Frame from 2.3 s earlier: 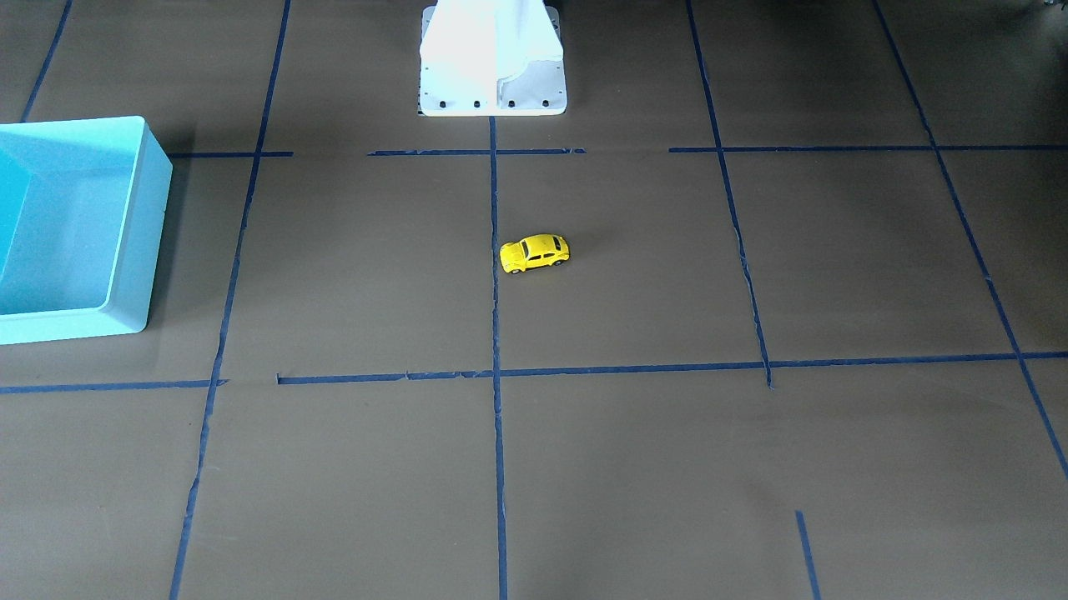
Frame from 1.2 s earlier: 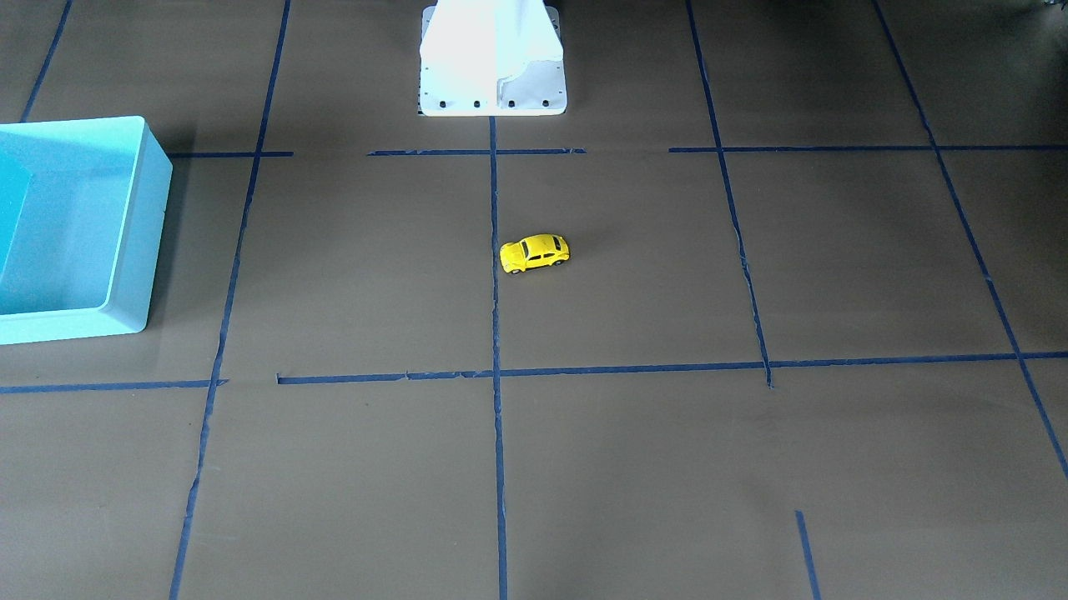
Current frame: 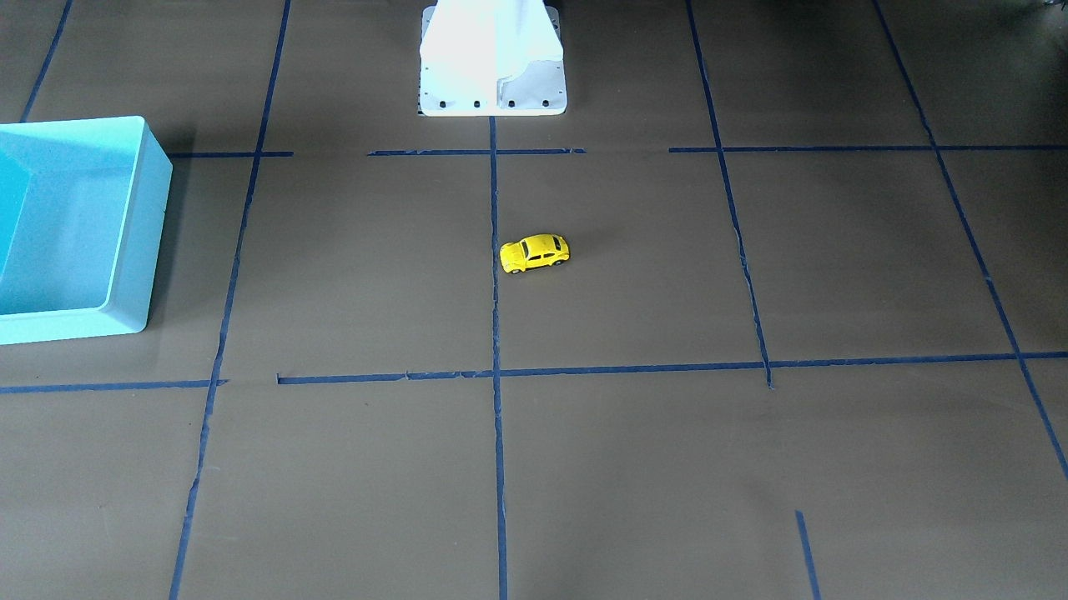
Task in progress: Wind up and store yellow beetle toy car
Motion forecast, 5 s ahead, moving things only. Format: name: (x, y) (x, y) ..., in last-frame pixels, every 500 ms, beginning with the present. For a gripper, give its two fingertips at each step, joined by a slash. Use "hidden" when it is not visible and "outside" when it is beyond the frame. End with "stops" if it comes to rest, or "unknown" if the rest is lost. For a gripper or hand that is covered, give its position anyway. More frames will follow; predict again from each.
robot's left gripper: outside outside/(1066, 184) (979, 212)/(912, 180) (806, 218)/(755, 173) (659, 198)/(629, 150) (591, 198)/(572, 149) (572, 232)/(561, 184) (555, 254)/(541, 208) (546, 259)/(533, 213) (544, 266)/(531, 220) (536, 266)/(523, 220)

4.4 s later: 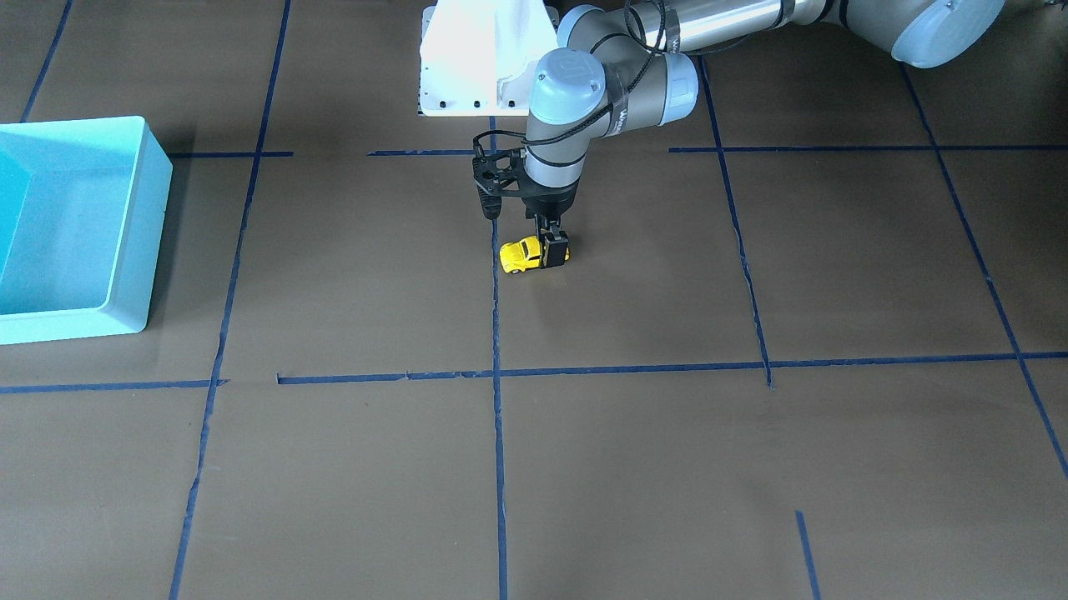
yellow beetle toy car: (534, 253) (534, 253) (534, 253) (534, 253) (533, 252) (532, 252) (531, 252) (526, 251) (515, 249) (489, 247) (464, 245)
robot's left gripper: (545, 264)/(532, 218) (537, 265)/(524, 219) (544, 270)/(530, 224) (545, 272)/(531, 228) (536, 265)/(525, 229) (532, 262)/(523, 231) (533, 264)/(523, 231) (531, 260)/(524, 238) (513, 262)/(509, 239) (477, 260)/(476, 237) (458, 256)/(461, 233)

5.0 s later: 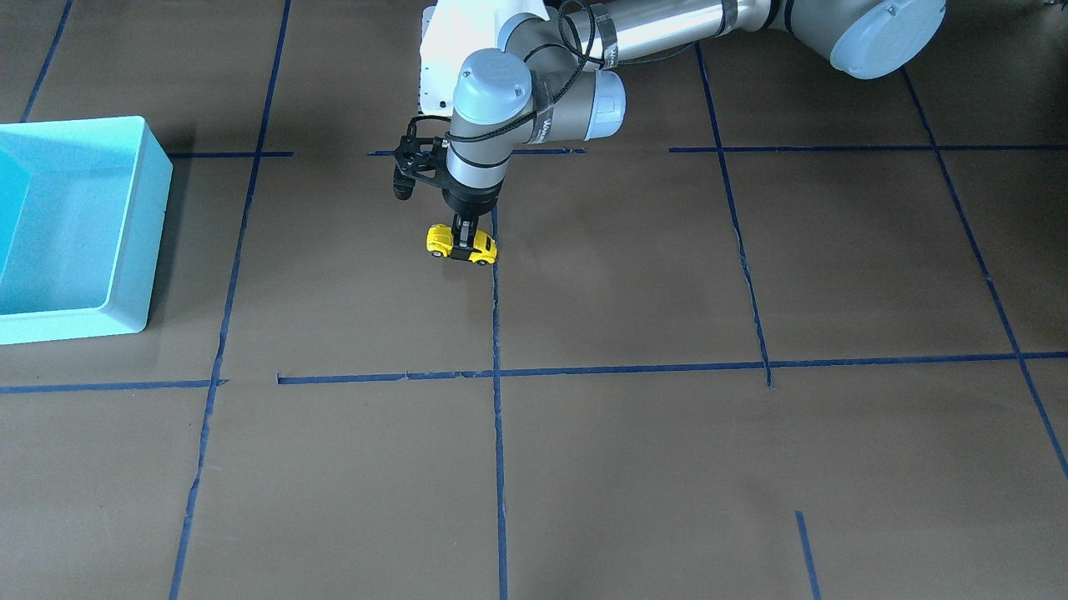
yellow beetle toy car: (462, 245) (470, 244) (478, 243) (490, 242) (509, 242) (527, 242) (413, 232) (223, 217) (213, 215) stops
robot's left gripper: (458, 256)/(461, 233) (460, 253)/(464, 231) (468, 252)/(472, 229) (486, 252)/(490, 230) (518, 252)/(521, 229) (543, 255)/(545, 231) (554, 266)/(557, 218) (612, 260)/(613, 212) (740, 268)/(726, 217) (947, 273)/(900, 225) outside/(1035, 209)

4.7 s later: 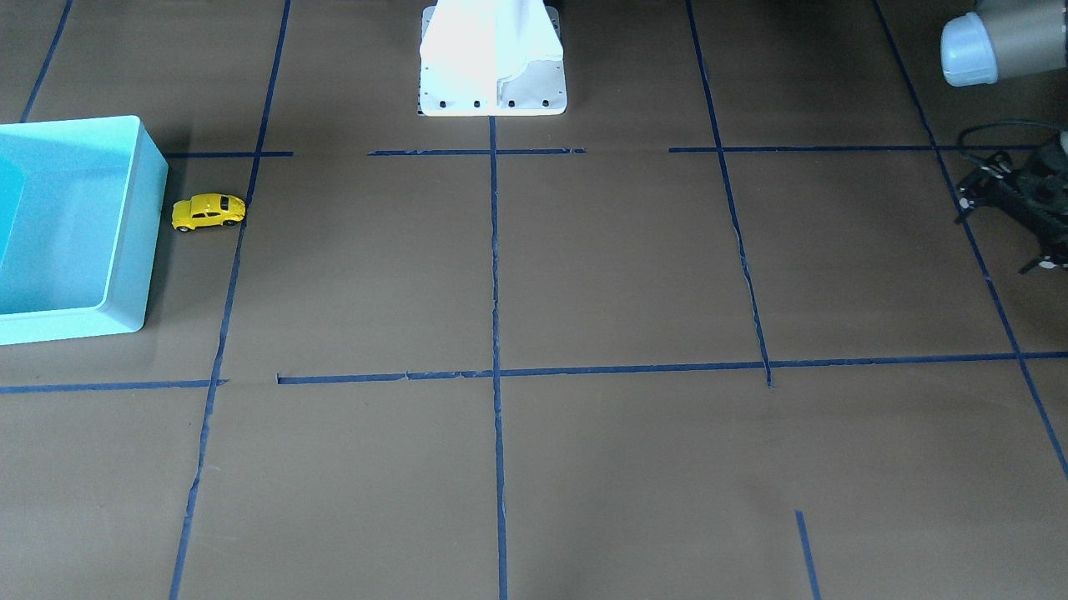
robot's left gripper: (1018, 266)/(961, 221) outside/(1059, 198) outside outside stops
robot's right gripper: outside outside outside outside outside (107, 187)/(54, 244) (155, 172)/(118, 232) (195, 152)/(171, 206) (185, 163)/(174, 212) (187, 169)/(181, 217) (199, 172)/(196, 220)

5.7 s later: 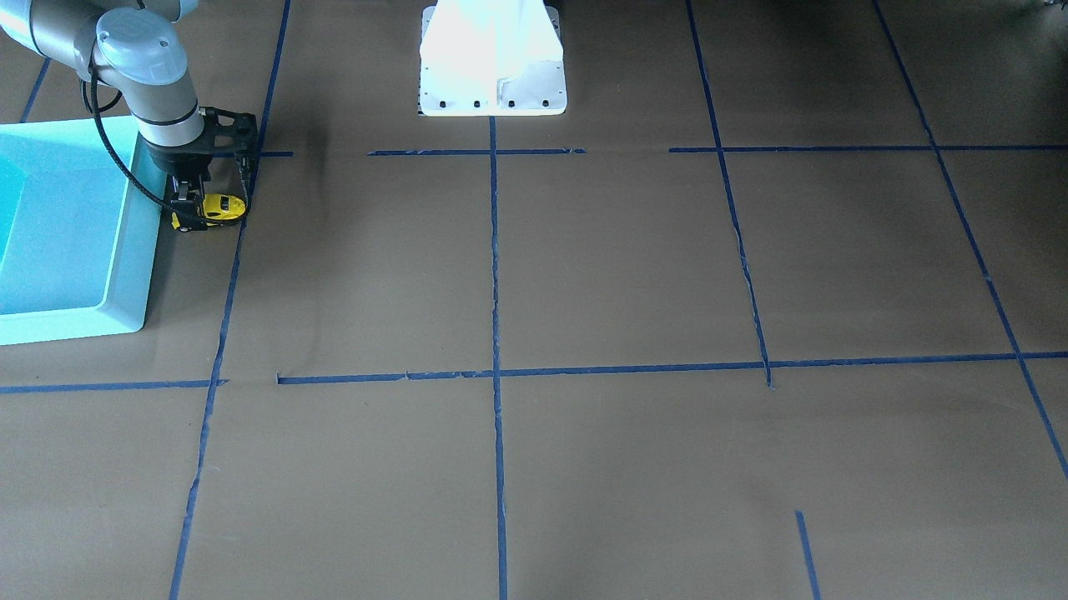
yellow beetle toy car: (209, 212) (205, 212) (202, 212) (185, 203) (135, 201) (67, 201) (52, 216) (67, 239) (83, 261) (88, 270) (88, 270)
robot's right gripper: (206, 185)/(205, 231) (209, 191)/(208, 230) (203, 204)/(204, 227) (194, 193)/(193, 218) (130, 195)/(131, 222) (45, 197)/(45, 225) (46, 196)/(41, 224) (51, 199)/(45, 227) (56, 182)/(46, 236) (4, 205)/outside outside

